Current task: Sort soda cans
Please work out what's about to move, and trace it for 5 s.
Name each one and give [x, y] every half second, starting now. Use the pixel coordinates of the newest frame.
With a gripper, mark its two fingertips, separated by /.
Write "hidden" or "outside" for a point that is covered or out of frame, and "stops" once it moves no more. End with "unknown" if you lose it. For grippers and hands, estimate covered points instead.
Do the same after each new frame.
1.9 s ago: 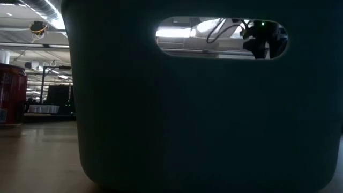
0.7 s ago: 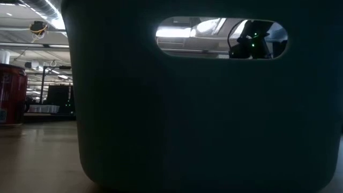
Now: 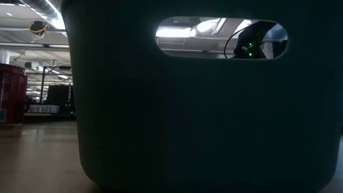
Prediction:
red Coca-Cola can: hidden hidden hidden hidden hidden hidden hidden [249, 38] [217, 29] [203, 24] [220, 22]
black robot gripper: [244, 118]/[273, 118] [242, 112]/[272, 112] [242, 105]/[271, 105] [248, 96]/[273, 96] [251, 103]/[275, 103] [254, 100]/[277, 100] [260, 79]/[282, 80] [251, 32]/[274, 40] [222, 11]/[239, 23] [187, 12]/[225, 13] [194, 5]/[245, 4]

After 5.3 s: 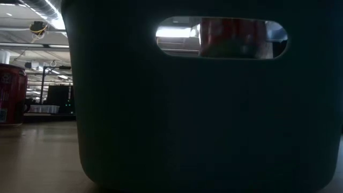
teal plastic basket: [206, 88] [216, 89] [223, 91] [224, 90] [224, 91] stops
red Coca-Cola can: [233, 21] [215, 56] [219, 86] [219, 89] stops
black robot gripper: [204, 0]/[260, 0] [197, 21]/[227, 21] [204, 52]/[215, 60] [193, 51]/[211, 58] [158, 43]/[197, 46] [123, 35]/[183, 35] [95, 31]/[158, 25] [79, 36]/[108, 21] [61, 41]/[69, 24] [39, 46]/[49, 40] [18, 51]/[30, 56]

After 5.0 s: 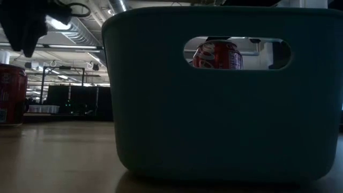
red Coca-Cola can: [6, 95] [6, 95] [6, 95] [7, 95] [10, 95] [38, 75] [84, 25] [124, 4] [152, 0] [149, 0] [148, 5]
black robot gripper: [16, 51]/[28, 57] [2, 66]/[16, 70] [0, 75]/[16, 77] [0, 79]/[18, 80] [0, 85]/[22, 83] [29, 63]/[47, 57] [71, 15]/[87, 6] [94, 13]/[118, 0] outside outside [122, 8]/[169, 0]

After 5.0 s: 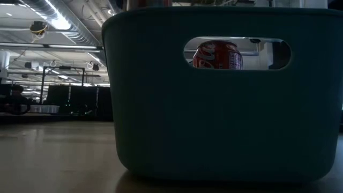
teal plastic basket: [226, 93] [224, 94] [205, 96] [181, 97] stops
red Coca-Cola can: [218, 91] [222, 92] [215, 95] [196, 97] stops
red Coca-Cola can: [148, 5] [169, 47] [176, 85] [172, 97] [171, 98] stops
black robot gripper: [122, 8]/[169, 0] [141, 29]/[180, 18] [153, 61]/[180, 54] [152, 71]/[180, 65] [149, 66]/[182, 60] [149, 66]/[183, 58] [118, 27]/[152, 22] outside outside outside outside

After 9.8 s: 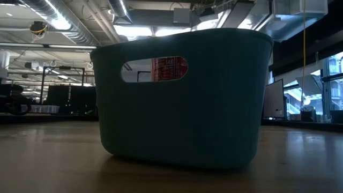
teal plastic basket: [182, 99] [182, 99] [182, 99] [182, 99] [182, 99] [174, 96] [171, 96] stops
red Coca-Cola can: hidden hidden hidden [151, 3] [150, 24] [146, 56] [139, 75] [136, 77] [136, 75] stops
black robot gripper: outside outside outside outside [118, 8]/[161, 0] [117, 35]/[147, 18] [111, 53]/[138, 40] [109, 47]/[135, 34] [107, 35]/[133, 22] [104, 24]/[130, 12] [104, 24]/[130, 12]

